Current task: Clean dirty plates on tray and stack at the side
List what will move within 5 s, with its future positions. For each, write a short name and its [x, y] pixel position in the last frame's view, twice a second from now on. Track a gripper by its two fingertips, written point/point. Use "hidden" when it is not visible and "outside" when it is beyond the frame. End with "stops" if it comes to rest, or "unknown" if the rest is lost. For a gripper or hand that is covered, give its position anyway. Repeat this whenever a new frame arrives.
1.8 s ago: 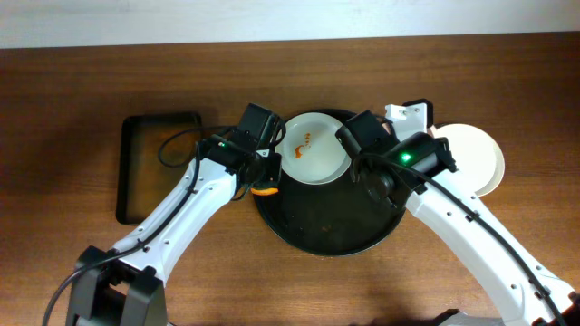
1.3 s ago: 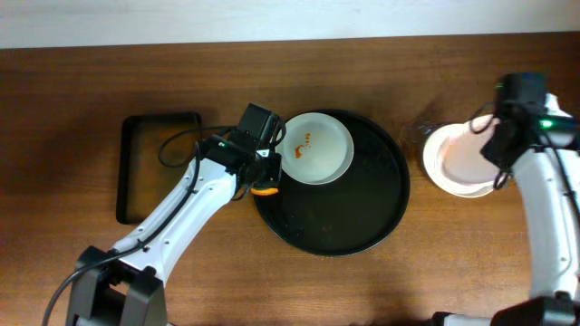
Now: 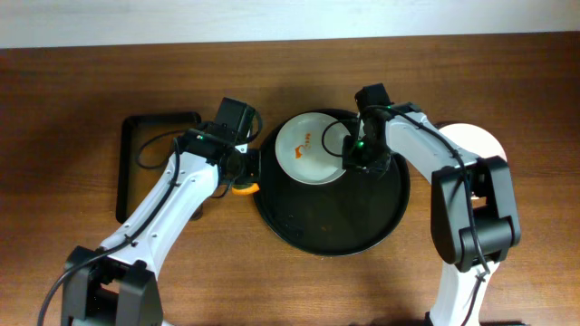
pale green plate: [314, 148] [324, 175] [327, 181] [327, 181] [329, 180] [343, 174] [357, 169] [368, 164] hidden [391, 158] [450, 149]
orange and green sponge: [245, 177] [293, 174] [320, 177] [315, 173] [306, 167] [279, 163] [252, 160] [231, 157] stops
robot's left gripper: [244, 172]/[244, 172] [281, 167]/[281, 167] [325, 178]/[325, 178] [307, 170]/[307, 170] [317, 167]/[317, 167] [323, 186]/[323, 186] [277, 158]/[277, 158] [226, 154]/[226, 154] stops
robot's right gripper: [344, 167]/[358, 169] [363, 191]/[364, 192] [364, 193]/[365, 193] [365, 193]/[365, 193] [365, 193]/[365, 193] [365, 193]/[365, 193] [369, 194]/[370, 194] [422, 157]/[422, 157] [400, 149]/[400, 149] [397, 145]/[397, 145] [486, 151]/[486, 151]

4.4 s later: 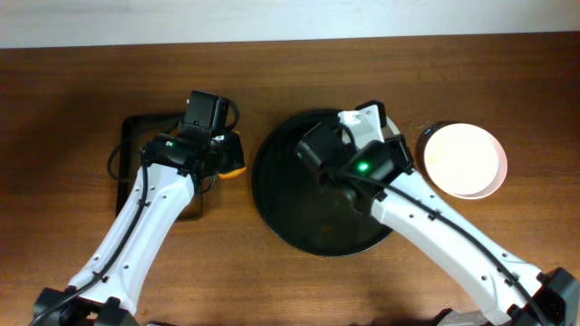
pale green plate: [380, 159] [438, 150] [463, 151] [466, 159] stops
orange and green sponge: [231, 157] [231, 157] [209, 157] [172, 158] [176, 171] [179, 173] hidden hidden [179, 173] stops
robot's left gripper: [226, 154]/[226, 154] [226, 154]/[226, 154] [226, 155]/[226, 155] [162, 152]/[162, 152] [179, 174]/[179, 174] [151, 160]/[176, 155] [179, 198]/[219, 194] [165, 209]/[212, 214] [155, 218]/[207, 226] stops
robot's right gripper: [401, 145]/[401, 145] [458, 147]/[458, 147] [493, 158]/[518, 177] [402, 169]/[430, 176] [392, 172]/[421, 177] [392, 173]/[421, 178] [390, 182]/[426, 187] [405, 206]/[453, 207] [408, 208]/[457, 209] [421, 193]/[473, 187] [399, 203]/[446, 196]

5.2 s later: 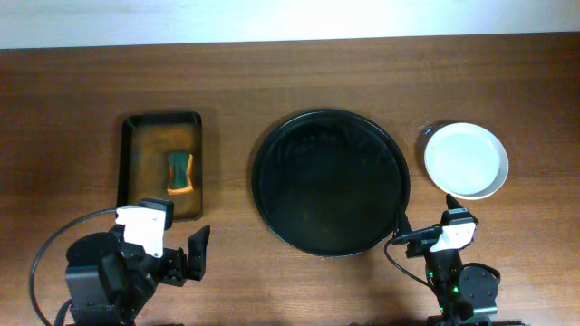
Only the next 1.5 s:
robot's left gripper: [156, 218]/[207, 226] [152, 220]/[204, 229] [150, 194]/[204, 202] [152, 205]/[202, 208]

